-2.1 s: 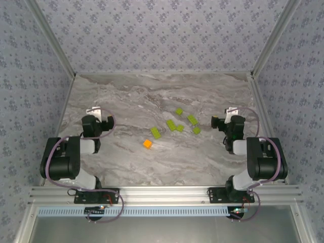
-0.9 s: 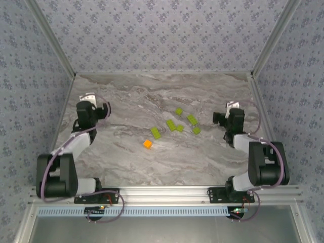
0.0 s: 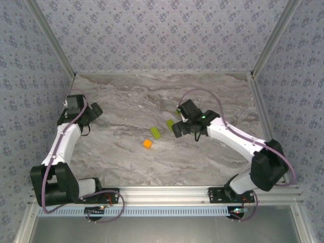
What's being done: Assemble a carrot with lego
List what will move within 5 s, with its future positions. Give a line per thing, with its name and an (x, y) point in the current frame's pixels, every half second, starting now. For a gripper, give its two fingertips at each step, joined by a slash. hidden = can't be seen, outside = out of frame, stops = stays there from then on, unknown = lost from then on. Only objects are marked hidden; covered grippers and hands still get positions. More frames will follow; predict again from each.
long green lego brick: (155, 133) hidden (155, 133) (156, 133) (157, 132) (155, 135) (149, 140) stops
robot's right gripper: (177, 130)/(194, 123) (156, 131)/(166, 126) (151, 134)/(161, 128) (152, 134)/(161, 130) (154, 135)/(160, 131) (154, 131)/(159, 128) (146, 144)/(150, 139) stops

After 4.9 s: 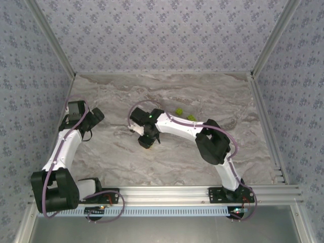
orange lego brick: (148, 145) (148, 145) (147, 145) (151, 139) (156, 133) stops
long green lego brick: (148, 142) (147, 142) (147, 142) (151, 137) (156, 130) stops
robot's right gripper: (146, 145)/(149, 140) (146, 145)/(149, 140) (145, 145)/(149, 140) (144, 145)/(148, 140) (154, 129)/(160, 126) (155, 128)/(161, 126) (154, 130)/(159, 127) (153, 133)/(160, 129) (153, 131)/(164, 124) (168, 122)/(180, 117) (167, 126)/(177, 122)

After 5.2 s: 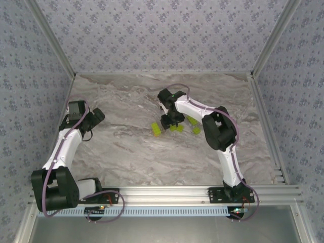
long green lego brick: (171, 125) (171, 125) (171, 125) (167, 123) (160, 124) (157, 125) (156, 126) (155, 127) stops
robot's right gripper: (167, 127)/(176, 123) (167, 126)/(174, 123) (168, 127)/(173, 125) (165, 122)/(170, 120) (154, 124)/(160, 122) (154, 128)/(159, 125) (153, 129)/(159, 126) (152, 129)/(158, 127) (151, 129)/(157, 126) (151, 130)/(156, 127) (152, 132)/(157, 129)

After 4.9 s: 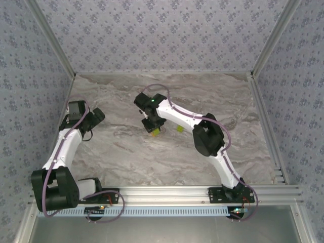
orange lego brick: (154, 132) (154, 133) (159, 136) stops
long green lego brick: (154, 130) (154, 130) (159, 134) stops
long green lego brick: (154, 128) (154, 129) (159, 132) stops
robot's right gripper: (152, 132)/(157, 128) (151, 130)/(157, 127) (158, 134)/(162, 130) (161, 139)/(167, 134) (158, 132)/(169, 124) (179, 128)/(190, 122) (178, 131)/(185, 126) (178, 130)/(183, 127) (174, 121)/(180, 118) (161, 128)/(166, 124) (160, 130)/(165, 127)

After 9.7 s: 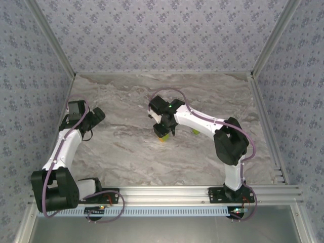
orange lego brick: (162, 138) (162, 138) (163, 135) (163, 133) stops
long green lego brick: (163, 134) (163, 134) (163, 132) (164, 129) stops
long green lego brick: (163, 133) (163, 133) (163, 130) (164, 128) stops
robot's right gripper: (161, 135)/(165, 132) (161, 134)/(165, 130) (165, 131)/(169, 128) (163, 128)/(167, 124) (161, 127)/(166, 123) (160, 127)/(167, 123) (159, 127)/(169, 120) (185, 110)/(199, 105) (188, 122)/(198, 118) stops

